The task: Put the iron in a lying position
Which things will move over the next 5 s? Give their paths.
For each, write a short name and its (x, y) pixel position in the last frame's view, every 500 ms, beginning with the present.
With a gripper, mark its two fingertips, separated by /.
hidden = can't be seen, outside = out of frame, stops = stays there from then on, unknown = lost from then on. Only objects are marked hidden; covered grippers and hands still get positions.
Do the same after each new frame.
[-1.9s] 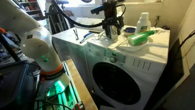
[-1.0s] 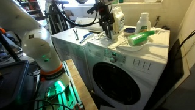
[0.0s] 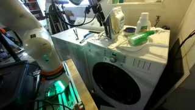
gripper: (105, 26)/(102, 26) (103, 26)/(101, 25) (103, 28)/(102, 28) (106, 28)/(104, 28) (107, 30)/(106, 29) (109, 30)/(107, 30) (109, 30)/(108, 30) (109, 30)/(108, 29) (109, 29)/(108, 28) (108, 27)/(107, 25) (107, 26)/(107, 24)

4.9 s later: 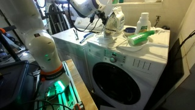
clothes iron: (110, 25) (110, 26) (109, 27) (109, 28) (108, 29) (109, 29) (109, 29) (109, 32) (110, 35) stops
gripper: (108, 27)/(107, 25) (107, 26)/(107, 24) (107, 26)/(107, 24) (107, 27)/(107, 24) (106, 27)/(107, 25) (105, 28)/(106, 24) (106, 28)/(106, 25) (106, 28)/(106, 25) (104, 36)/(105, 30) stops

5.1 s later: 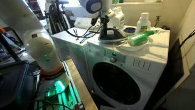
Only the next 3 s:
clothes iron: (112, 35) (112, 35) (110, 34) (108, 33) stops
gripper: (106, 35)/(106, 31) (107, 34)/(107, 32) (105, 32)/(105, 32) (103, 32)/(103, 31) (104, 31)/(104, 31) (103, 31)/(103, 30) (104, 28)/(105, 24)

